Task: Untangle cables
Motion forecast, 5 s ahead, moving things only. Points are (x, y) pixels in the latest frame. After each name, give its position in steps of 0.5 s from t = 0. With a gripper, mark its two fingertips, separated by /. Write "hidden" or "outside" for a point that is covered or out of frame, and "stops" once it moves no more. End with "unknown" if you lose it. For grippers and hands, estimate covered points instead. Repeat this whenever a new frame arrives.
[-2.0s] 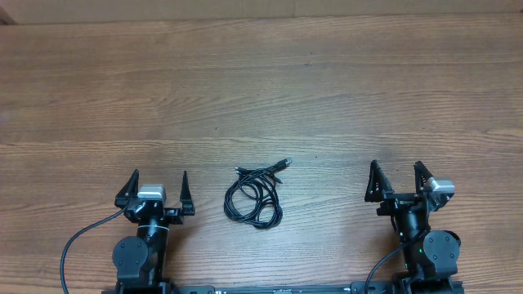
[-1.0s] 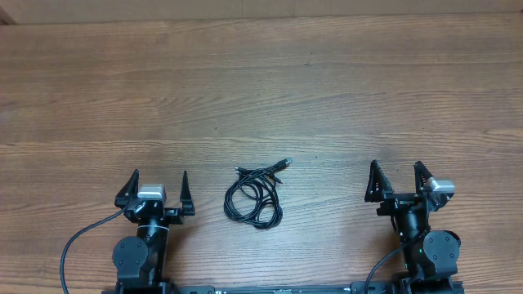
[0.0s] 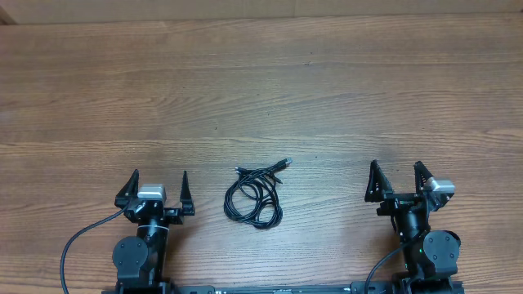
robot's left gripper: (140, 171)/(184, 172) (140, 171)/(184, 172) (140, 171)/(184, 172) (140, 171)/(184, 172) (140, 171)/(184, 172) (139, 171)/(184, 172) (138, 171)/(183, 172) (139, 172)/(183, 172) (139, 175)/(183, 175) (137, 180)/(185, 184) (168, 175)/(208, 177)

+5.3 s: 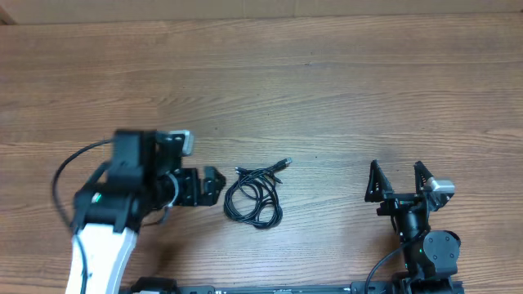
robot's left gripper: (188, 181)/(226, 182) (202, 180)/(241, 179) (211, 179)/(249, 178) (213, 179)/(250, 178) (219, 178)/(245, 177) (220, 179)/(253, 181) (222, 176)/(244, 177) (222, 176)/(249, 178) (228, 178)/(242, 179) (232, 177)/(242, 178) (240, 174)/(246, 175)

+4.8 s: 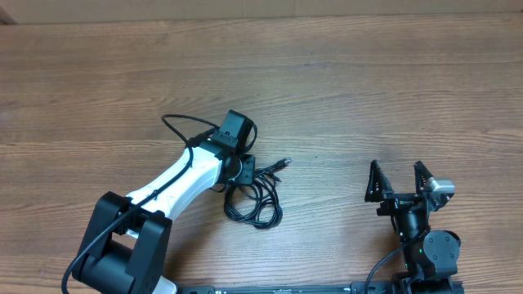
tangled black cable bundle: (255, 195) (255, 195) (263, 189) (264, 189) (251, 170) (245, 171) (247, 178) (239, 172) stops
robot's left gripper: (237, 174)/(245, 174) (239, 177)/(247, 178) (243, 181)/(244, 181) (244, 179)/(244, 179) (246, 150)/(246, 150) (245, 152)/(245, 153) (245, 160)/(254, 166) (234, 161)/(268, 180) (234, 169)/(267, 183) (201, 179)/(240, 182) (183, 181)/(222, 178)

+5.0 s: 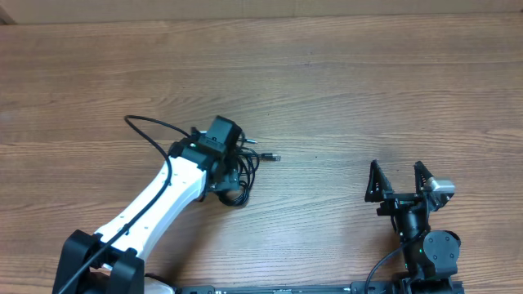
tangled black cable bundle: (239, 172) (239, 172) (240, 174) (241, 176) (248, 173) (279, 151) (296, 139) (295, 125) (303, 125) (312, 140) (318, 147)
robot's left gripper: (183, 181)/(222, 178) (185, 177)/(223, 176) (190, 180)/(225, 179) (208, 180)/(208, 180) (217, 169)/(217, 169) (246, 138)/(247, 138) (269, 125)/(270, 125) (267, 120)/(267, 120) (278, 128)/(278, 128) (287, 141)/(288, 141) (293, 144)/(293, 144)
robot's right gripper: (374, 163)/(414, 163) (374, 163)/(414, 163) (374, 163)/(414, 163) (374, 163)/(414, 163) (374, 163)/(414, 163) (377, 161)/(417, 160) (367, 175)/(409, 157) (350, 168)/(386, 144) (342, 158)/(370, 137) (340, 157)/(364, 136) (348, 150)/(357, 142)

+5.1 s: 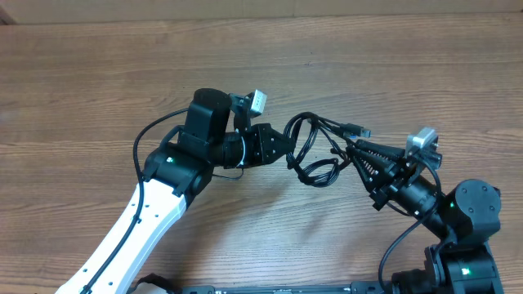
tangled black cable bundle: (320, 149) (313, 153) (306, 157) (298, 157) (289, 156) (285, 151) (289, 140) (300, 133) (313, 129) (319, 127) (331, 140)
robot's left gripper: (293, 144)/(293, 144) (284, 147)/(284, 146) (270, 149)/(270, 149) (259, 150)/(259, 150) (255, 151)/(255, 151) (255, 150)/(255, 150) (261, 137)/(261, 136) (271, 126)/(272, 126) (290, 121)/(290, 121) (293, 118)/(293, 118) (308, 128)/(308, 128)
robot's right gripper: (350, 148)/(355, 144) (353, 144)/(354, 144) (367, 144)/(367, 144) (380, 147)/(380, 147) (384, 147)/(384, 147) (363, 144)/(402, 144) (341, 147)/(376, 133) (335, 151)/(366, 135) (323, 146)/(347, 130) (320, 148)/(338, 133) (325, 144)/(333, 138)

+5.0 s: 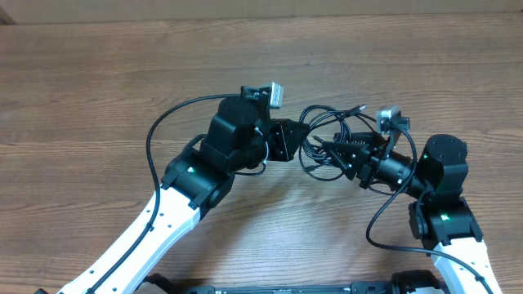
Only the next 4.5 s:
tangled black cable bundle: (331, 140) (343, 138) (354, 137) (366, 136) (362, 141) (359, 145) stops
robot's left gripper: (308, 128)/(308, 128) (292, 127)/(325, 127) (273, 138)/(308, 134) (265, 135)/(301, 135) (284, 132)/(315, 138) (286, 134)/(317, 138) (295, 141)/(325, 144) (294, 146)/(325, 156) (303, 170)/(328, 193) (305, 159)/(330, 185)
robot's right gripper: (325, 144)/(333, 138) (329, 141)/(329, 141) (346, 135)/(346, 135) (369, 134)/(369, 134) (364, 145)/(364, 145) stops

